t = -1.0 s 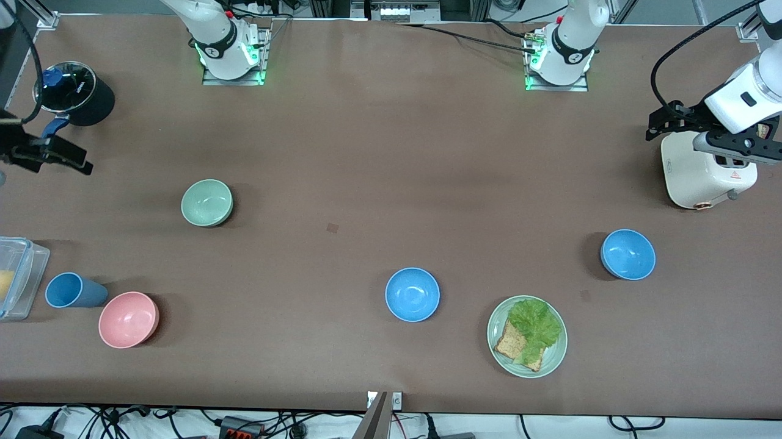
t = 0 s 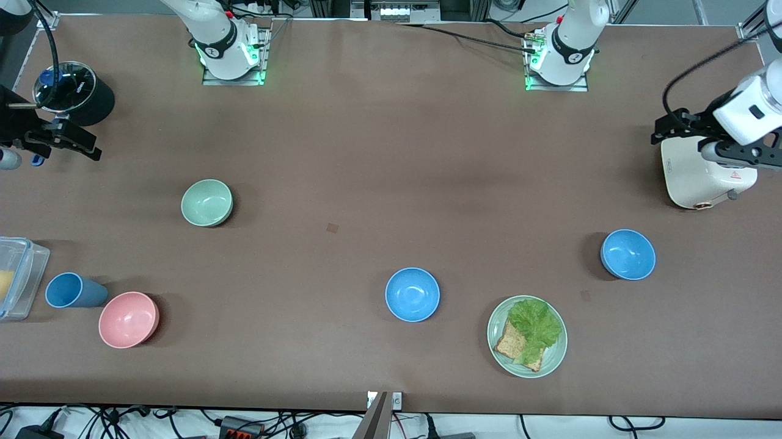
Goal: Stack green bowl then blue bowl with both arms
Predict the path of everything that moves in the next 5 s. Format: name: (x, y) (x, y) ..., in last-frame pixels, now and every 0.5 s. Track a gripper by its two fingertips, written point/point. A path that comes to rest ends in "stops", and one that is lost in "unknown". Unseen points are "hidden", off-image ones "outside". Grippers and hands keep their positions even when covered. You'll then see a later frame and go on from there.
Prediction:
green bowl: (207, 202) (207, 202) (207, 202) (207, 202) (236, 202) (286, 200) (344, 189) (397, 175) (400, 177) stops
blue bowl: (628, 254) (628, 254) (628, 254) (628, 254) (626, 253) (623, 253) (615, 243) (597, 226) (546, 208) (496, 190) (446, 175)
robot's left gripper: (654, 141)/(697, 148) (654, 154)/(694, 159) (666, 216)/(703, 218) (660, 260)/(695, 259) (640, 255)/(672, 254) (639, 254)/(653, 254) (640, 250)/(642, 250) (624, 229)/(626, 230) (569, 199)/(571, 199) (527, 182)/(529, 182) (465, 172)/(467, 172)
robot's right gripper: (51, 154)/(97, 157) (94, 187)/(134, 189) (144, 207)/(179, 208) (168, 203)/(196, 203) (186, 202)/(191, 202) (234, 210)/(236, 210) (338, 180)/(340, 180) (374, 175)/(376, 175) (378, 184)/(391, 184) (295, 213)/(333, 217) (198, 229)/(238, 234)

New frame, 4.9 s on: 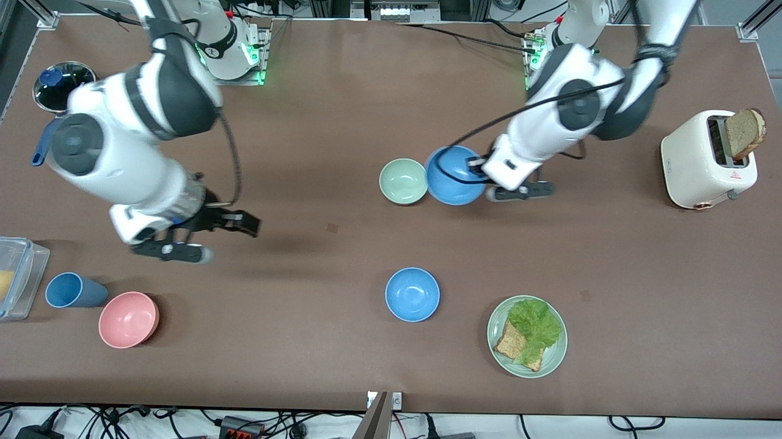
blue bowl: (456, 176) (409, 171) (404, 180) stops
robot's left gripper: (481, 174)/(483, 174) (434, 172)/(436, 172) (431, 181)/(433, 181) (426, 180)/(428, 180) (427, 180)/(428, 180) (435, 184)/(456, 182) (462, 209)/(493, 202) (523, 236)/(561, 230) (607, 247)/(647, 245) (636, 214)/(681, 208) (655, 188)/(700, 186)
robot's right gripper: (215, 228)/(255, 233) (122, 234)/(164, 239) (36, 202)/(83, 205) (37, 186)/(84, 189) (50, 161)/(95, 164) stops

